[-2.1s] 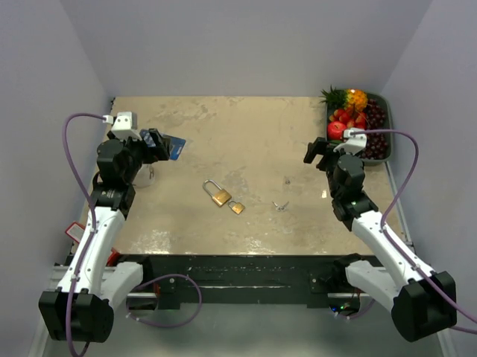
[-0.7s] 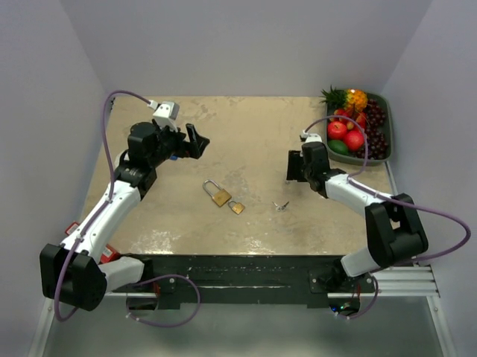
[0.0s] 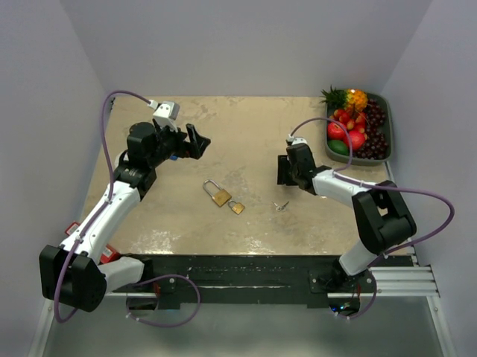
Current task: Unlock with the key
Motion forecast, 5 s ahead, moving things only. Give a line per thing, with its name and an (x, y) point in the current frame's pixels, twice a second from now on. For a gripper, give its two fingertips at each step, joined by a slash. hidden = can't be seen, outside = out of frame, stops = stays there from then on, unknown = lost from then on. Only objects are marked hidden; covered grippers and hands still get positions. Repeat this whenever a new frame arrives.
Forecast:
small silver key on a ring: hidden hidden hidden hidden hidden (263, 172) (252, 171) (246, 172) stops
robot's left gripper: (187, 134)/(209, 140) (188, 134)/(210, 140) (188, 134)/(210, 140) (188, 134)/(210, 140) (189, 135)/(210, 141) (206, 138)/(222, 150) (230, 152)/(235, 172) (243, 165)/(242, 187) (247, 178)/(244, 192) (246, 184)/(245, 188) (248, 184)/(247, 187)
robot's right gripper: (280, 178)/(292, 177) (281, 181)/(291, 182) (284, 179)/(290, 180) (287, 179)/(287, 179) (285, 175)/(285, 175) (263, 167)/(263, 167) (248, 166)/(248, 166) (243, 166)/(243, 166) stops

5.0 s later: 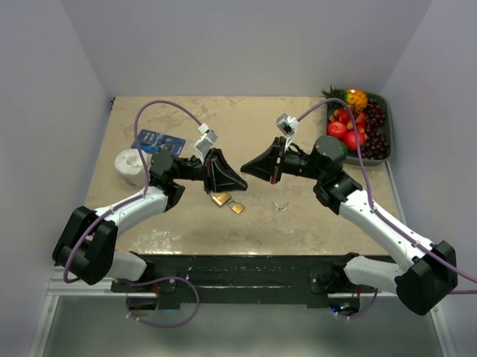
small silver key on a ring: (244, 175) (246, 173) (246, 172) (245, 172) (245, 171) (244, 173) (245, 178) (245, 181) (245, 182) (245, 183) (245, 186)
robot's left gripper: (247, 185)/(247, 187) (250, 178)/(246, 194) (245, 165)/(247, 186) (247, 166)/(249, 183) (245, 163)/(248, 181) (239, 176)/(241, 196) (252, 177)/(248, 195) (256, 185)/(253, 193) (257, 188)/(253, 195) (255, 192)/(254, 194) (253, 196)/(253, 196)
robot's right gripper: (241, 168)/(241, 168) (244, 166)/(244, 166) (245, 165)/(245, 165) (244, 165)/(244, 165) (243, 163)/(243, 163) (242, 165)/(242, 165) (243, 171)/(243, 171) (243, 173)/(243, 173) (243, 174)/(243, 174) (243, 174)/(243, 174) (244, 177)/(244, 174)

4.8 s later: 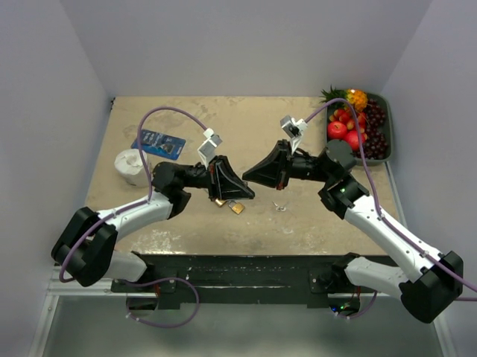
small silver key on a ring: (245, 183) (244, 192) (240, 201) hidden hidden hidden hidden hidden hidden hidden (252, 188)
robot's left gripper: (254, 194)/(254, 195) (250, 195)/(250, 196) (240, 211)/(240, 211) (241, 214)/(241, 214) (241, 214)/(241, 214) (240, 215)/(240, 216) (238, 217)/(238, 218) (236, 223)/(236, 223) (239, 216)/(240, 225) (234, 197)/(241, 219) (225, 191)/(242, 200)
robot's right gripper: (243, 175)/(243, 175) (246, 181)/(251, 169) (244, 203)/(248, 194) (236, 203)/(239, 198) (237, 205)/(239, 201) (238, 206)/(238, 206) (235, 209)/(235, 208) (234, 214)/(234, 213) (235, 209)/(236, 209) (240, 203)/(240, 203) (254, 188)/(254, 188)

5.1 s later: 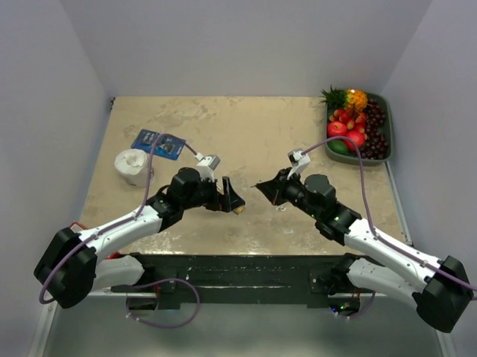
small silver key on a ring: (256, 184) (267, 178) (275, 174) (279, 175) (280, 176) (281, 176) (281, 177) (281, 178) (280, 178) (270, 188) (265, 188)
small brass padlock: (236, 207) (236, 207) (236, 207) (237, 207) (240, 206) (241, 206) hidden hidden hidden hidden (253, 179)
robot's left gripper: (226, 198)/(244, 201) (225, 203)/(243, 195) (230, 210)/(249, 200) (233, 210)/(254, 201) (236, 198)/(258, 193) (231, 198)/(254, 206) (237, 196)/(253, 209) (239, 200)/(250, 212) (241, 202)/(247, 208) (246, 195)/(254, 195) (252, 181)/(258, 176)
robot's right gripper: (258, 185)/(258, 185) (269, 177)/(269, 177) (277, 175)/(278, 175) (281, 175)/(281, 175) (282, 177)/(282, 177) (282, 177)/(282, 177) (282, 177)/(283, 177) (282, 178)/(282, 178) (281, 178)/(281, 178) (271, 188)/(271, 188) (263, 190)/(263, 190)

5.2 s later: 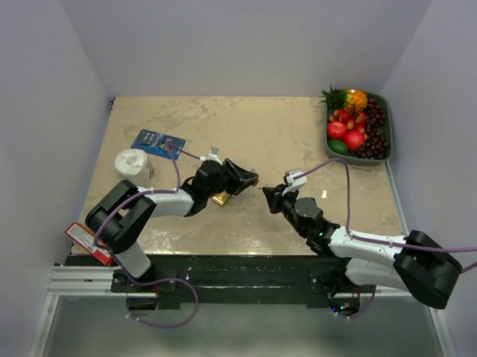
small silver key on a ring: (263, 188) (261, 184) (259, 184) (258, 184) (256, 183) (253, 184) (252, 185) hidden (249, 187) stops
small brass padlock: (253, 179) (252, 176) (250, 178) (249, 179) (248, 180) (247, 181) (246, 181) stops
robot's left gripper: (252, 181)/(256, 175) (251, 176)/(254, 170) (250, 178)/(252, 171) (248, 181)/(251, 174) (248, 182)/(250, 175) (246, 183)/(248, 176) (244, 184)/(246, 176) (246, 181)/(248, 174) (242, 181)/(244, 174) stops
robot's right gripper: (264, 188)/(264, 188) (262, 185)/(262, 185) (259, 185)/(259, 185) (258, 184)/(259, 184) (256, 183)/(256, 183) (255, 184)/(255, 184) (251, 191)/(252, 191) stops

